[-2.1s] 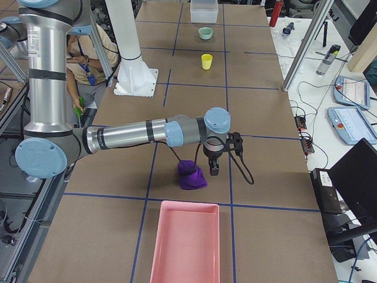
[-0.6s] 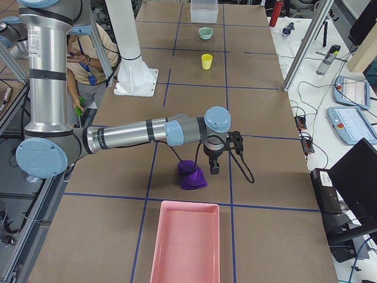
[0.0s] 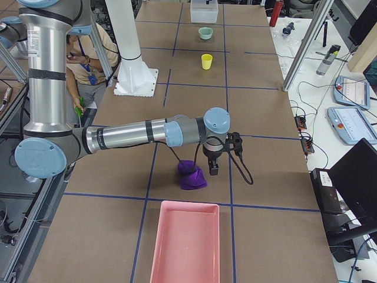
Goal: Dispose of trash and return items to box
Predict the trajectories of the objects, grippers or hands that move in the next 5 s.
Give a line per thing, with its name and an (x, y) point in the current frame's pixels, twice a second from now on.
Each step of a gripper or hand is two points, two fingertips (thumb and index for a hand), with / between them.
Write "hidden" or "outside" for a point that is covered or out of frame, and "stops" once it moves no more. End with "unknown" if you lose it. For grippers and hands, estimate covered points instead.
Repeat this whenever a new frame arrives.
yellow cup: (207, 61) (207, 61) (207, 61) (207, 61) (207, 61) (207, 61) (207, 61) (206, 61) (204, 61) (207, 47) (212, 25)
hand on the right: (70, 56)/(65, 60) (70, 61)/(65, 65) (70, 67)/(66, 70) (70, 71)/(66, 74) (70, 70)/(66, 73) (70, 72)/(66, 75) (70, 73)/(66, 76) (71, 76)/(68, 79) (74, 84)/(74, 88) (78, 93)/(77, 97) (82, 101)/(80, 106)
robot's left gripper: (209, 3)/(206, 6) (206, 16)/(205, 19) (199, 36)/(200, 39) (202, 48)/(204, 53) (204, 50)/(206, 56) (204, 54)/(206, 59) (205, 57)/(206, 62) (203, 60)/(204, 65) (203, 63)/(203, 64) (207, 49)/(207, 50) (214, 22)/(214, 22)

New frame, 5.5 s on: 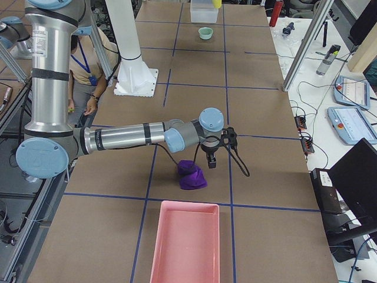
yellow cup: (217, 2) (212, 3) (207, 4) (204, 5) (202, 7) stops
hand on the left: (74, 109)/(71, 112) outside outside outside outside outside outside outside (69, 112)/(64, 117) outside outside
robot's left gripper: (217, 2)/(217, 3) outside (206, 5)/(206, 5) (202, 9)/(202, 10) (200, 11)/(200, 11) (200, 11)/(200, 12) (201, 9)/(199, 11) outside/(201, 1) outside stops
robot's right gripper: (207, 147)/(210, 165) (206, 147)/(210, 165) (206, 149)/(209, 166) (205, 149)/(208, 166) (205, 149)/(208, 166) (205, 148)/(208, 166) (205, 148)/(208, 166) (204, 147)/(208, 165) (196, 153)/(198, 171) (191, 164)/(192, 180) (195, 171)/(195, 176)

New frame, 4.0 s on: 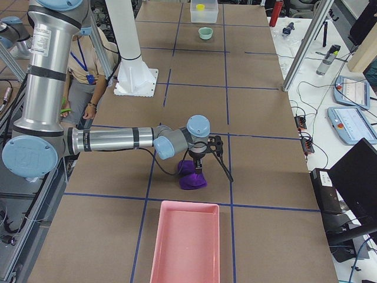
purple cloth: (191, 176) (192, 175) (193, 174) (194, 176) (197, 189) (200, 202) (202, 216) (199, 231) (197, 247) (196, 252) (196, 252)
hand on the left: (69, 112)/(64, 117) outside outside outside outside outside (68, 110)/(63, 115) (70, 108)/(66, 115) (72, 107)/(70, 114) stops
robot's left gripper: outside outside outside outside (209, 7)/(206, 10) (207, 13)/(206, 17) (206, 18)/(205, 22) (204, 22)/(204, 27) (203, 29)/(202, 35) (205, 34)/(204, 39) (205, 37)/(205, 41)
robot's right gripper: (195, 154)/(197, 171) (191, 164)/(193, 180) (195, 171)/(195, 176) (198, 164)/(198, 165) (201, 148)/(201, 149) (209, 159)/(210, 161) (211, 209)/(211, 211) (202, 243)/(203, 245) (211, 219)/(214, 237) (223, 164)/(226, 184) (218, 142)/(221, 161)

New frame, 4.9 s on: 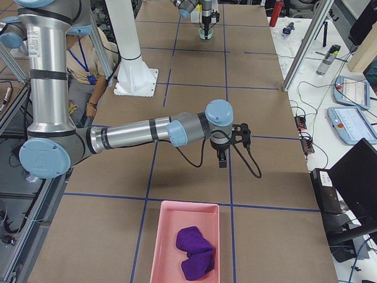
pale green bowl: (206, 33) hidden hidden hidden hidden hidden hidden hidden (205, 7) stops
robot's left gripper: (205, 36)/(205, 41) (205, 40)/(205, 40) (205, 32)/(205, 32) (212, 1)/(212, 1) outside outside/(202, 0) (202, 4)/(201, 4) (204, 2)/(202, 4) outside outside/(209, 0) (209, 3)/(208, 7)
robot's right gripper: (220, 145)/(222, 164) (217, 141)/(219, 159) (216, 141)/(219, 160) (216, 141)/(218, 159) (215, 141)/(217, 159) (214, 142)/(216, 160) (213, 142)/(215, 161) (213, 142)/(215, 161) (213, 142)/(215, 161) (214, 144)/(216, 162) (214, 148)/(216, 167)

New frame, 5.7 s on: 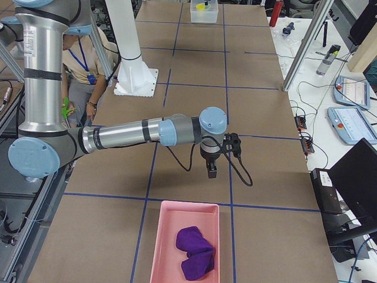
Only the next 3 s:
robot's left gripper: (208, 3)/(205, 7) outside/(201, 1) outside outside outside outside outside
robot's right gripper: (208, 156)/(210, 175) (202, 162)/(204, 182) (201, 163)/(203, 183) (197, 158)/(200, 177) (197, 156)/(200, 175) (201, 150)/(205, 168) (205, 147)/(210, 165)

